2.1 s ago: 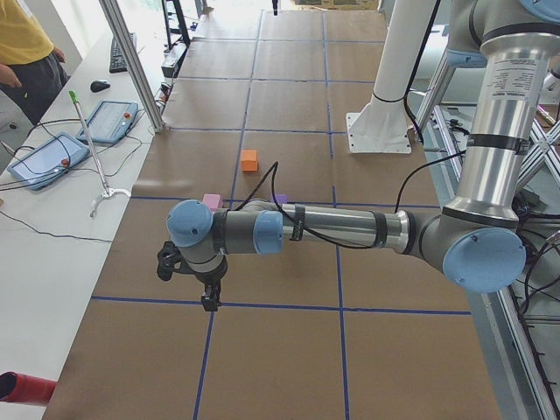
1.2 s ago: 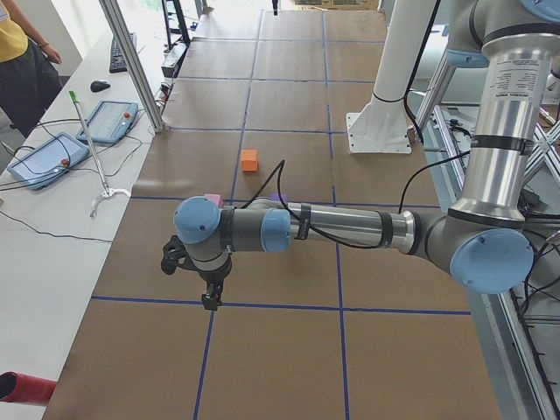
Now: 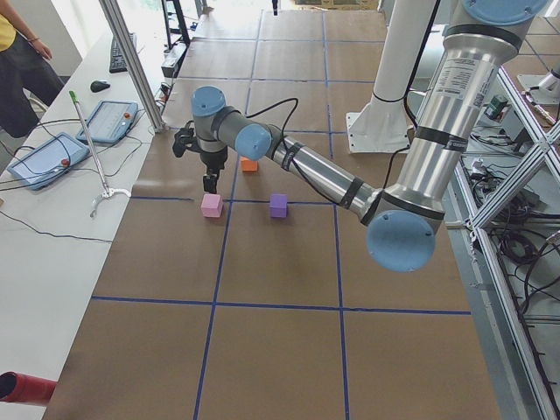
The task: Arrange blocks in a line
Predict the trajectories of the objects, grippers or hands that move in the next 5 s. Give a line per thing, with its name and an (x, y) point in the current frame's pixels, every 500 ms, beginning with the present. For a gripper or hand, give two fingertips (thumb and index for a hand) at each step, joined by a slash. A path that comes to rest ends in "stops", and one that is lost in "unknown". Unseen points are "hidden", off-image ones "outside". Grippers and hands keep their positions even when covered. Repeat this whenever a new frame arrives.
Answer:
orange block: (249, 160) (249, 160) (249, 160) (249, 160) (249, 160) (249, 160) (246, 157) (243, 153) (242, 169) (241, 193) (239, 200)
human hand on the left: outside outside (34, 67)/(36, 78) (32, 67)/(33, 76) (28, 65)/(28, 74) (24, 64)/(23, 71) (25, 64)/(25, 71) (26, 64)/(27, 71) (26, 65)/(26, 72) (24, 66)/(24, 73) outside
human hand on the right: (44, 56)/(50, 60) (54, 48)/(59, 53) (64, 41)/(69, 46) outside outside outside outside outside (60, 38)/(65, 43) (53, 43)/(60, 48) (45, 47)/(52, 52)
robot's left gripper: (214, 192)/(221, 170) (229, 160)/(236, 142) (240, 155)/(248, 138) (246, 161)/(251, 145) (247, 163)/(249, 147) (248, 168)/(250, 153) (248, 170)/(250, 157) (246, 161)/(248, 152) (239, 174)/(241, 164) (241, 204)/(244, 193) (237, 210)/(240, 199)

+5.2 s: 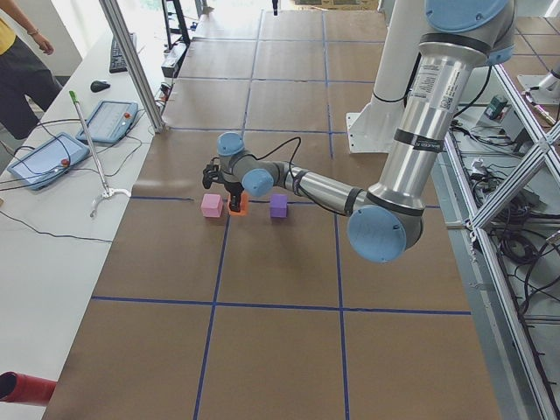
human hand on the left: outside outside outside (30, 82)/(31, 88) (39, 77)/(39, 83) (49, 71)/(49, 78) outside outside outside outside outside
human hand on the right: (41, 49)/(48, 54) (34, 57)/(41, 63) (30, 63)/(37, 69) (55, 55)/(61, 61) (76, 46)/(82, 52) (85, 38)/(92, 43) (87, 30)/(92, 35) (85, 26)/(91, 32) (79, 32)/(85, 38) (72, 38)/(78, 44) (72, 39)/(79, 45)
robot's left gripper: (237, 212)/(239, 201) (239, 214)/(241, 203) (241, 215)/(242, 204) (241, 216)/(242, 204) (240, 217)/(242, 205) (238, 212)/(242, 193) (228, 191)/(231, 170) (214, 199)/(221, 177) (190, 261)/(204, 235) (197, 295)/(207, 264) (211, 310)/(220, 278)

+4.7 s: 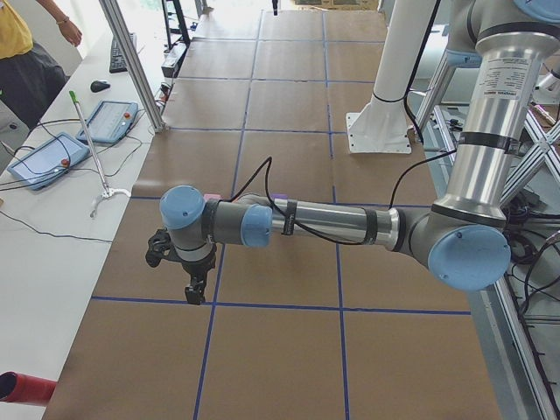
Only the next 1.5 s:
robot's left gripper: (201, 300)/(211, 269) (213, 313)/(223, 282) (216, 313)/(223, 280) (218, 313)/(224, 280)

